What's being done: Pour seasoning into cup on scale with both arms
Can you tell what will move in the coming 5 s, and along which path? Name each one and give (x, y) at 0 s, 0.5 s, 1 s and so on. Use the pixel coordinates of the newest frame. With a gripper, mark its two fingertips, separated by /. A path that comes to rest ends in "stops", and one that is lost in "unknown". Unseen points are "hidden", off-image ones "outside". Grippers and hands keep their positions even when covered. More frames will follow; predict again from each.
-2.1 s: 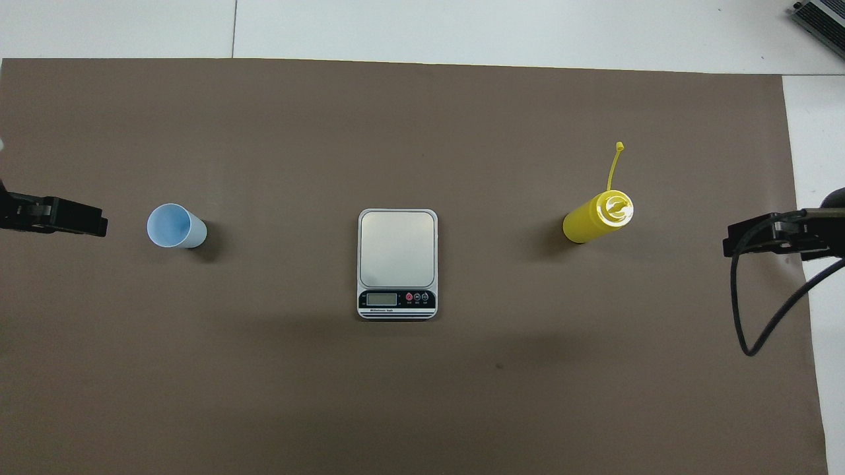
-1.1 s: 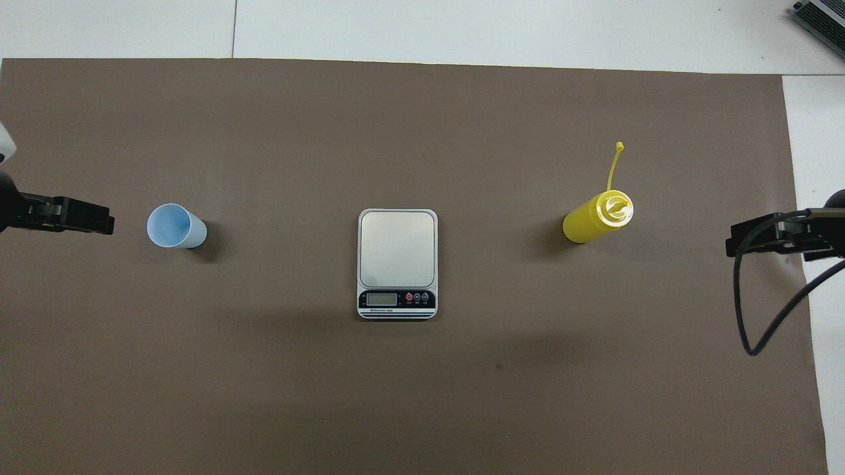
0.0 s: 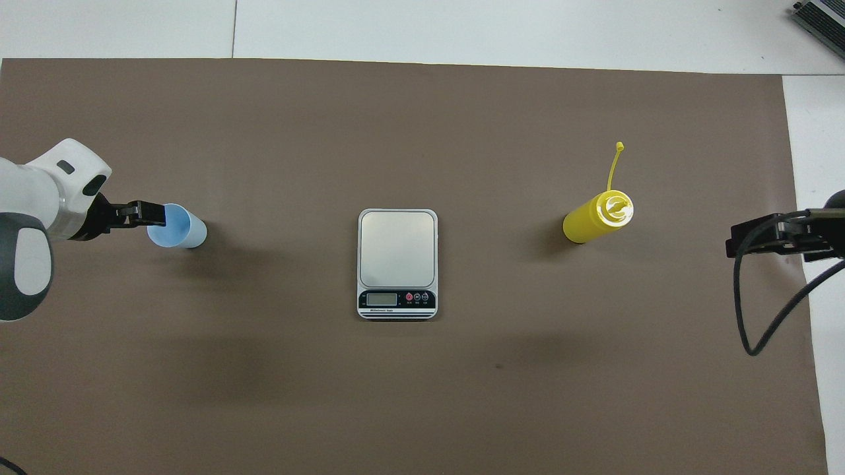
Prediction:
light blue cup: (176, 227) (176, 227) (176, 227) (176, 227) (215, 209) (333, 229) (390, 240) (399, 240) stops
robot's left gripper: (158, 219)/(105, 226) (174, 225)/(124, 232) (171, 229)/(145, 232) (157, 227)/(156, 228) (199, 214)/(197, 214) (322, 234)/(320, 235) (373, 244)/(372, 244) (382, 243)/(380, 244) (384, 246)/(382, 247) (384, 242)/(374, 245) (357, 215)/(307, 230)

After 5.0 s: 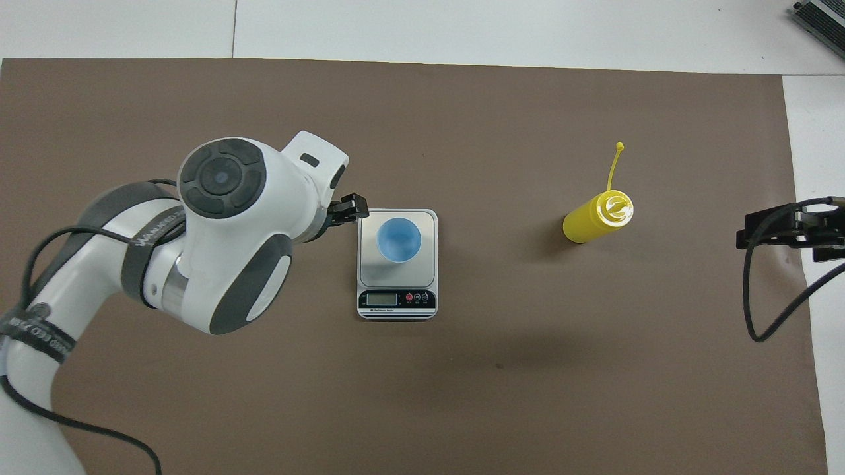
yellow squeeze bottle: (597, 218) (597, 218) (597, 218) (597, 218) (597, 218) (597, 218) (597, 218) (596, 220) (589, 219) (562, 176) (512, 162)
robot's left gripper: (350, 214)/(297, 228) (267, 216)/(205, 226) (175, 233)/(105, 235) (110, 232)/(34, 234) (116, 236)/(41, 235) (106, 231)/(31, 232) (98, 229)/(23, 231) stops
robot's right gripper: (815, 252)/(743, 240) (804, 216)/(734, 198) (751, 152)/(690, 137) (665, 158)/(626, 124) (657, 191)/(623, 153) (630, 204)/(605, 162) (614, 228)/(592, 186) (611, 248)/(587, 205) (590, 240)/(573, 212) (563, 193)/(549, 162) (496, 160)/(483, 130)

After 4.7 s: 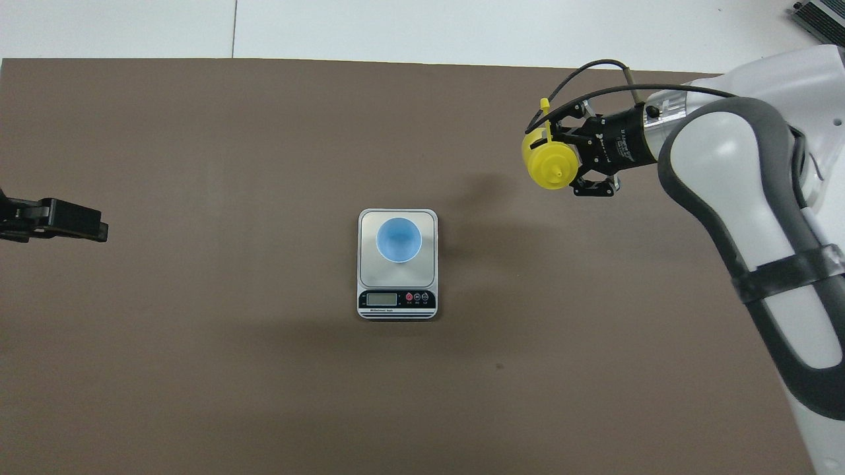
yellow squeeze bottle: (549, 158) (491, 165) (463, 183) (466, 181) (453, 166) (452, 157) (460, 170) (461, 170) (457, 169) (459, 166) (476, 172)
robot's right gripper: (543, 175)/(531, 145) (474, 165)/(464, 134) (477, 194)/(465, 165) (468, 200)/(451, 175) (457, 185)/(438, 162) (451, 175)/(430, 154) (462, 190)/(440, 172) (459, 188)/(438, 170) (455, 187)/(434, 169) (453, 185)/(435, 163) (470, 190)/(463, 160)

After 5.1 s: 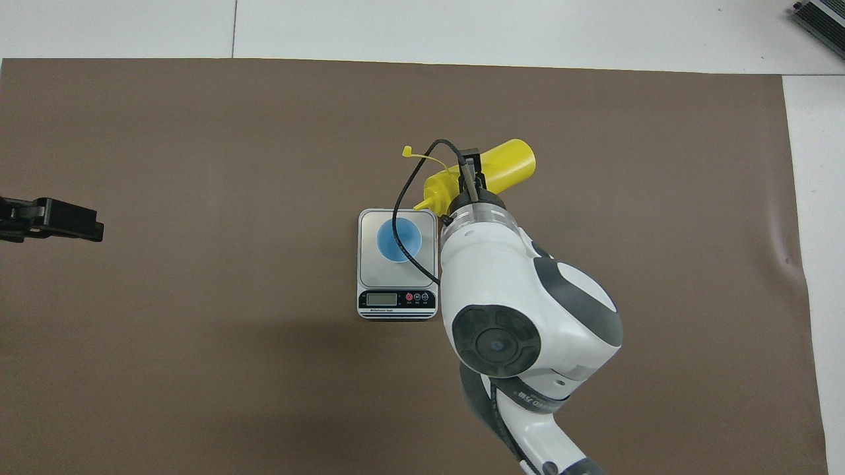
yellow squeeze bottle: (481, 174) (523, 186) (598, 191) (676, 214) (689, 230) (677, 237) (672, 237) stops
robot's right gripper: (473, 193)/(470, 161) (531, 203)/(534, 167) (592, 209)/(596, 173) (670, 228)/(673, 193) (678, 246)/(678, 214) (664, 252)/(663, 223) (664, 251)/(664, 222) (662, 250)/(662, 222) (661, 257)/(660, 215) (684, 257)/(683, 206) (735, 248)/(724, 196)

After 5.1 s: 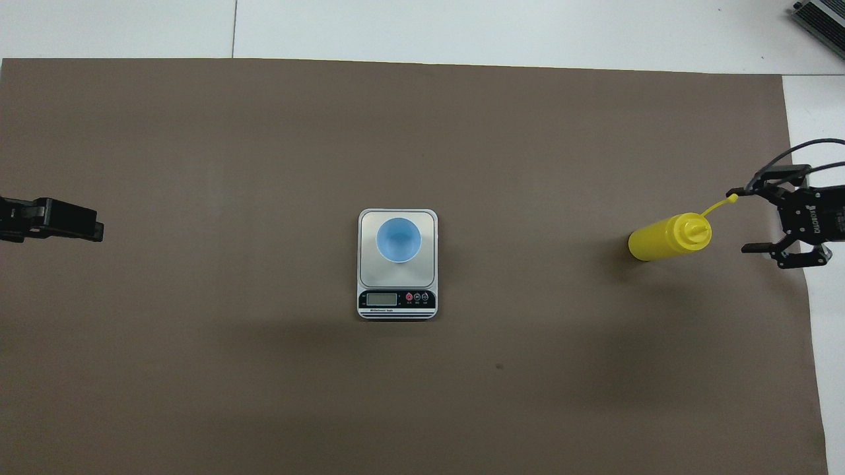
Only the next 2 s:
robot's right gripper: (744, 245)/(729, 194) (754, 230)/(709, 194) (759, 206)/(700, 179) (751, 194)/(687, 171) (762, 229)/(693, 208)

